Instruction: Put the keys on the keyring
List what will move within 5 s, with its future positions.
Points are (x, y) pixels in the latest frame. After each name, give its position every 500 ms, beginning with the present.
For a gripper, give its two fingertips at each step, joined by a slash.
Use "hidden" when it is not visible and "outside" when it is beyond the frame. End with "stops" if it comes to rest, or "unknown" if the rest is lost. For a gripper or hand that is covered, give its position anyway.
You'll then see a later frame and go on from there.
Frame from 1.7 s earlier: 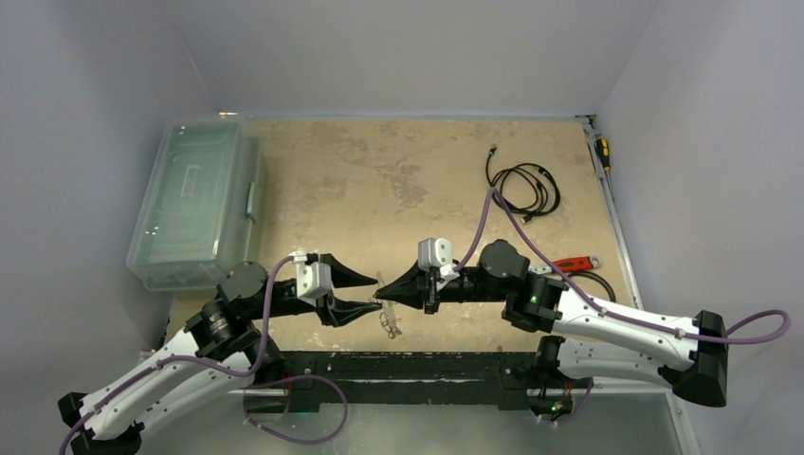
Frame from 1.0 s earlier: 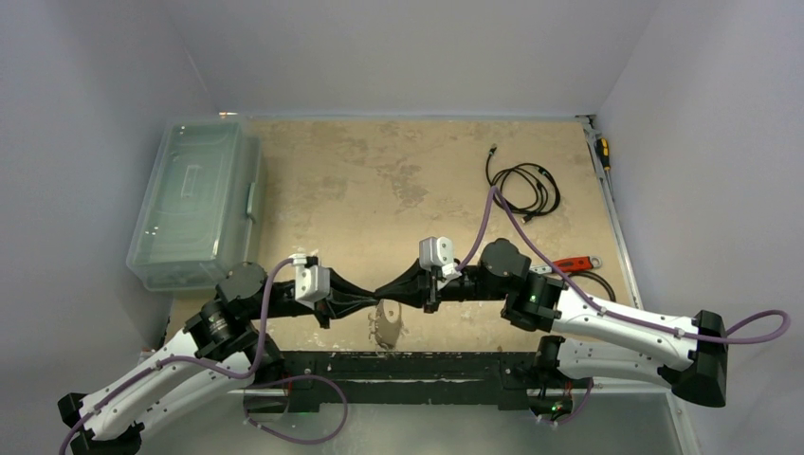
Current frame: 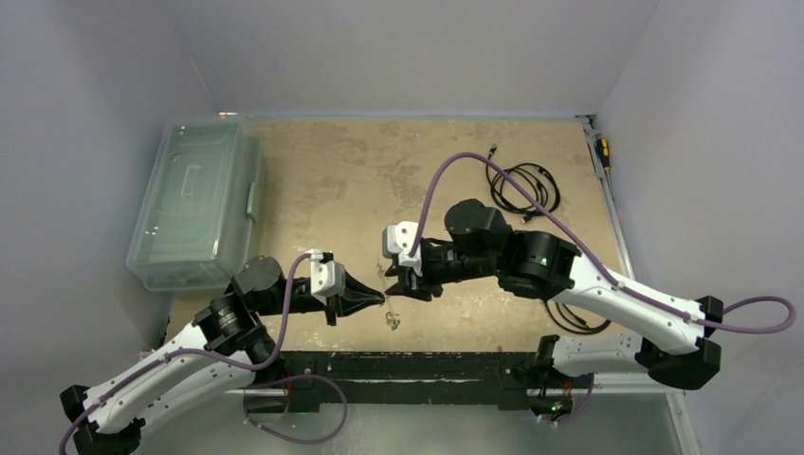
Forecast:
large flat metal keyring with small rings: (388, 295) (388, 296) (383, 310) (389, 303) (382, 303) (384, 303) (386, 301) (386, 303) (382, 314) (392, 316) (395, 310)
robot's right gripper: (385, 290)/(385, 275) (386, 297)/(385, 289) (383, 295)/(383, 295) (386, 298)/(386, 298) (380, 295)/(380, 295) stops

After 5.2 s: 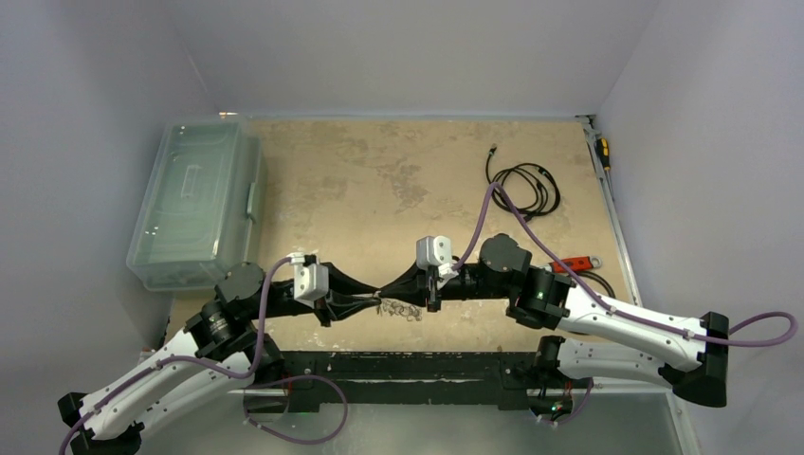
large flat metal keyring with small rings: (397, 307) (377, 306) (384, 297) (384, 297) (380, 302) (379, 303) (382, 304) (384, 306) stops
robot's left gripper: (380, 289)/(381, 299) (372, 278)/(375, 295) (364, 276)/(367, 290) (376, 280)/(378, 293) (376, 284)/(378, 294) (377, 289)/(377, 292) (378, 293)/(378, 295) (382, 296)/(382, 298) stops

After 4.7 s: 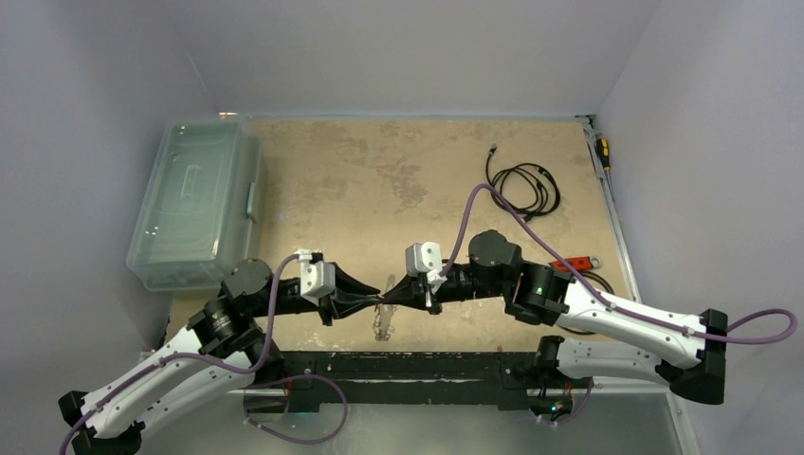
robot's right gripper: (380, 300)/(380, 300) (379, 303)/(379, 303) (379, 305)/(379, 305) (378, 299)/(379, 285) (382, 291)/(382, 276) (384, 294)/(384, 294) (392, 293)/(392, 293) (387, 294)/(387, 294) stops

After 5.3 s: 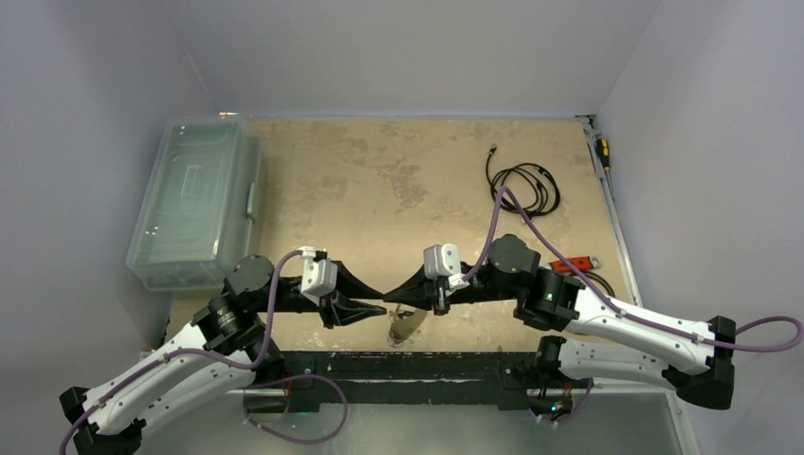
large flat metal keyring with small rings: (407, 321) (388, 315) (376, 313) (384, 312) (395, 308) (409, 295) (418, 287) (420, 287) (421, 287) (425, 288) (432, 289)
black-headed key: (403, 313) (374, 330) (356, 341) (360, 335) (366, 325) (380, 309) (388, 299) (388, 299) (389, 298) (393, 300) (398, 303)
robot's left gripper: (387, 298)/(386, 309) (381, 278)/(385, 302) (338, 235)/(363, 258) (314, 227)/(345, 242) (316, 228)/(347, 243) (317, 227)/(348, 242) (315, 227)/(346, 241) stops
robot's right gripper: (383, 298)/(383, 298) (377, 286)/(378, 283) (371, 288)/(391, 271) (334, 316)/(354, 305) (360, 296)/(377, 288) (368, 280)/(387, 262) (366, 294)/(379, 272) (373, 292)/(378, 278) (376, 288)/(383, 270) (377, 279)/(377, 277) (377, 281)/(377, 279)

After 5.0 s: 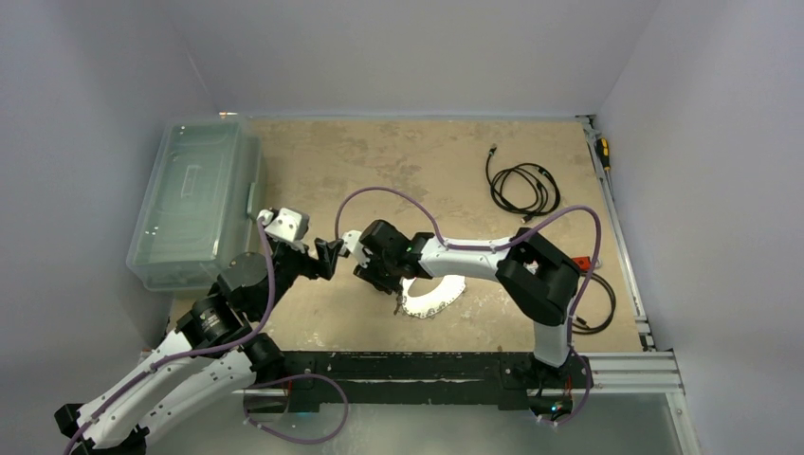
large flat metal keyring with small rings: (432, 289) (432, 289) (434, 288) (436, 288) (436, 288) (436, 288) (437, 288) (438, 284) (434, 278) (432, 278) (425, 274)
black-headed key: (398, 303) (399, 303) (396, 299) (395, 295) (397, 293) (399, 292) (400, 291) (403, 289) (408, 288) (405, 289) (398, 286)
robot's right gripper: (378, 286)/(383, 276) (386, 292)/(397, 273) (394, 289)/(397, 284) (388, 291)/(388, 291) (387, 272)/(418, 259) (393, 262)/(427, 271) (408, 271)/(435, 282) (413, 263)/(423, 267) (419, 264)/(419, 264) (405, 257)/(434, 264) (444, 289)/(471, 296)

